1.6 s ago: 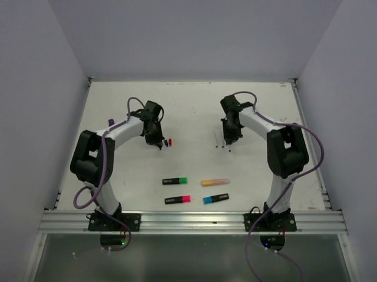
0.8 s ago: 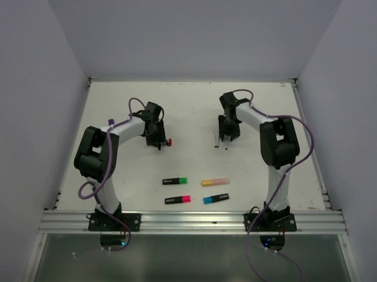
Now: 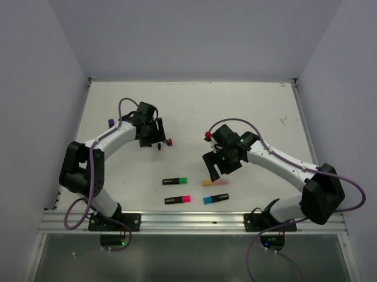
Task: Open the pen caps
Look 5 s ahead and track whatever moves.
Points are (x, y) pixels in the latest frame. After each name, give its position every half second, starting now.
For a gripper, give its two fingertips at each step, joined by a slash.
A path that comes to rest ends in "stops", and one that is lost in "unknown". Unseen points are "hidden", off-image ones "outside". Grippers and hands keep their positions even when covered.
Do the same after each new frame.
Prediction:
pale orange highlighter: (216, 182) (216, 182) (216, 182) (217, 181) (217, 177) (207, 164) (202, 157) (201, 155) (200, 154) hidden hidden
orange highlighter cap: (207, 183) (207, 183) (207, 183) (207, 183) hidden hidden (199, 149) hidden hidden hidden hidden
robot's left gripper: (152, 145)/(165, 141) (154, 146)/(168, 142) (155, 145)/(168, 141) (155, 145)/(168, 142) (158, 144)/(171, 140) (177, 141)/(187, 135) (186, 143)/(194, 138) (195, 148)/(201, 144) (201, 145)/(203, 144) (201, 143)/(203, 141) (202, 139)/(204, 137)
robot's right gripper: (211, 178)/(225, 171) (211, 183)/(225, 175) (212, 182)/(226, 173) (213, 184)/(223, 177) (216, 181)/(219, 179) (199, 163)/(203, 162) (199, 159)/(203, 158) (197, 157)/(201, 156) (197, 154)/(201, 154) (198, 158)/(202, 157) (204, 152)/(208, 150)

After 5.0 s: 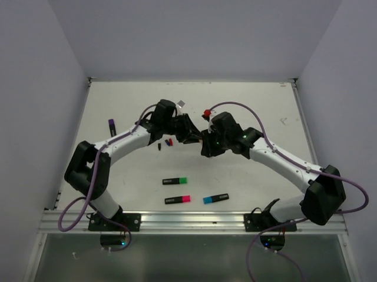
pale orange highlighter: (205, 144) (205, 130) (206, 116) (213, 116) (216, 117) (215, 119) stops
orange highlighter cap: hidden hidden (177, 117) (176, 121) (176, 125) stops
robot's left gripper: (201, 138)/(204, 136) (188, 124)/(190, 123) (177, 118)/(180, 117) (176, 123)/(179, 123) (175, 128)/(178, 127) (172, 128)/(180, 127) (168, 126)/(179, 125) (160, 116)/(173, 113) (111, 119)/(123, 112) (108, 127)/(118, 123) (107, 132)/(115, 127)
robot's right gripper: (202, 152)/(206, 151) (196, 164)/(198, 164) (202, 121)/(206, 121) (213, 118)/(217, 118) (215, 121)/(219, 121) (214, 121)/(219, 121) (211, 115)/(221, 116) (221, 133)/(233, 135) (220, 150)/(232, 150) (221, 153)/(233, 152) (220, 154)/(231, 154)

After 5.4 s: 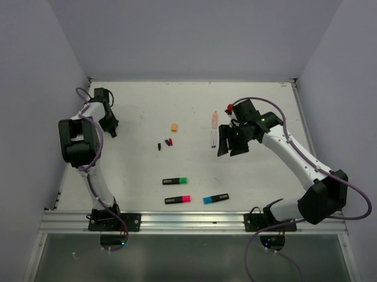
black highlighter with purple tip: (112, 129) (138, 131) (165, 134) (182, 136) (184, 138) (187, 140) (191, 140) (186, 136) (178, 131) (167, 137) (157, 139)
robot's left gripper: (110, 131)/(113, 129) (118, 129)/(121, 126) (174, 135)/(177, 135) (183, 140)/(187, 139) (185, 141)/(188, 141) (184, 143)/(193, 141) (192, 148)/(197, 148) (192, 146)/(194, 146) (181, 139)/(185, 138) (164, 145)/(166, 144) (158, 142)/(160, 141)
robot's right gripper: (218, 153)/(230, 153) (213, 144)/(224, 144) (198, 125)/(209, 128) (191, 123)/(199, 127) (186, 128)/(193, 131) (185, 132)/(186, 132) (188, 131)/(189, 132) (185, 128)/(186, 128) (180, 117)/(182, 118) (180, 121)/(183, 121) (172, 127)/(174, 127)

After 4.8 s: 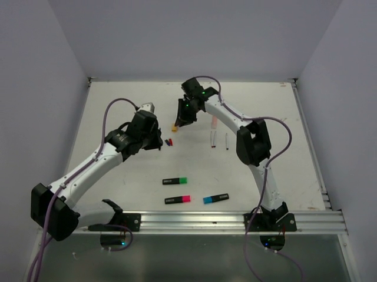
black highlighter with purple tip: (158, 138) (156, 140) (156, 140) (160, 138) (166, 137) (190, 125) (206, 118) (210, 114) (209, 113) (207, 118) (208, 119)
robot's left gripper: (159, 142)/(161, 141) (157, 144)/(159, 143) (156, 144)/(158, 143) (157, 144)/(158, 144) (165, 141)/(167, 141) (193, 131)/(194, 131) (208, 125)/(210, 125) (215, 119)/(216, 118) (212, 117)/(213, 116) (207, 121)/(211, 119) (203, 123)/(211, 119)
robot's right gripper: (177, 124)/(179, 124) (165, 129)/(167, 129) (163, 132)/(165, 133) (160, 129)/(166, 131) (177, 103)/(185, 106) (216, 137)/(223, 140) (222, 140)/(230, 143) (225, 144)/(232, 146) (225, 144)/(233, 147) (226, 145)/(234, 148) (227, 148)/(235, 150)

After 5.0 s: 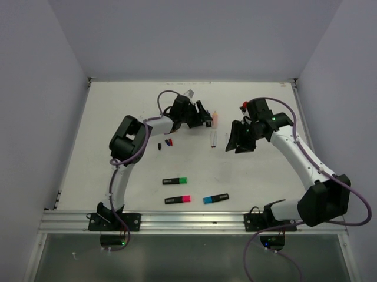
green highlighter cap: (183, 180) (183, 180) (183, 180) (183, 180) (183, 180) hidden (176, 174) (176, 175) (176, 175) hidden hidden
robot's left gripper: (203, 123)/(211, 119) (187, 117)/(198, 114) (162, 159)/(173, 159) (164, 173)/(170, 174) (179, 188)/(179, 188) (187, 181)/(187, 181) (184, 167)/(184, 167) (167, 173)/(177, 173) (168, 183)/(178, 183) (173, 191)/(182, 190) (178, 188)/(183, 188)
robot's right gripper: (227, 148)/(235, 150) (214, 166)/(222, 165) (214, 168)/(223, 167) (213, 167)/(222, 166) (213, 166)/(222, 165) (213, 166)/(222, 165) (214, 166)/(223, 165) stops

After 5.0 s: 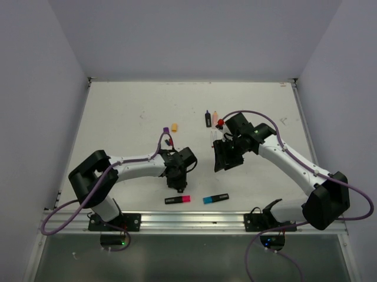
black highlighter with green tip: (180, 181) (189, 157) (190, 149) (193, 150) (194, 151) (195, 150) (195, 148) (194, 139) (185, 131) (194, 116) (203, 113)
green highlighter cap: hidden hidden (192, 140) (196, 141) (196, 141) (196, 140) (197, 138) (200, 131) (223, 130) (226, 139) (226, 142)
robot's left gripper: (178, 187)/(183, 187) (187, 163)/(192, 164) (187, 157)/(191, 158) (190, 157)/(194, 157) (188, 158)/(198, 159) (198, 161)/(202, 162) (197, 159)/(199, 158) (192, 148)/(193, 149) (184, 139)/(186, 139) (196, 122)/(197, 122) (204, 118)/(205, 118)
robot's right gripper: (215, 169)/(224, 167) (206, 153)/(215, 154) (193, 136)/(201, 139) (190, 136)/(196, 139) (193, 140)/(195, 141) (193, 139)/(194, 140) (192, 135)/(194, 136) (195, 129)/(198, 130) (220, 128)/(222, 129) (222, 137)/(225, 139) (223, 141)/(225, 142)

